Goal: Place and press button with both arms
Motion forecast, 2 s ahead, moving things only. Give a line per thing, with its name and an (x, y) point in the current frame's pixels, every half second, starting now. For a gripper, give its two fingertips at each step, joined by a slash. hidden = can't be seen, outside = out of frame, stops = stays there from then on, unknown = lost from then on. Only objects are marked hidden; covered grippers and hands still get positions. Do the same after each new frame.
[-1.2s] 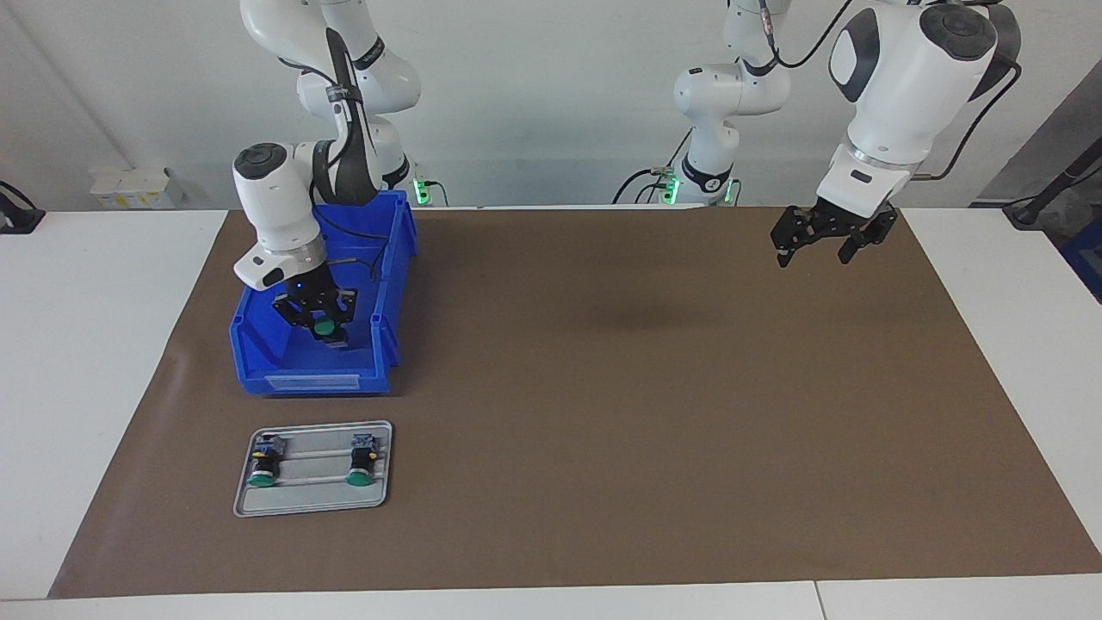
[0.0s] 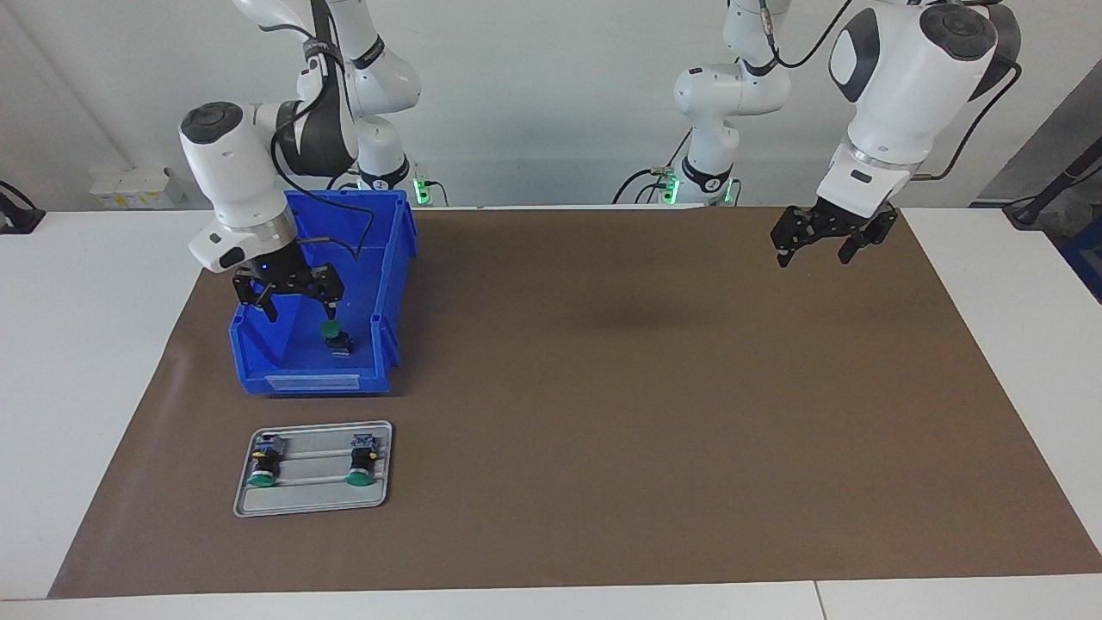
robot's right gripper: (277, 319)/(331, 317) (221, 263)/(282, 265) (172, 226)/(234, 233) (189, 230)/(252, 234) (201, 230)/(266, 231)

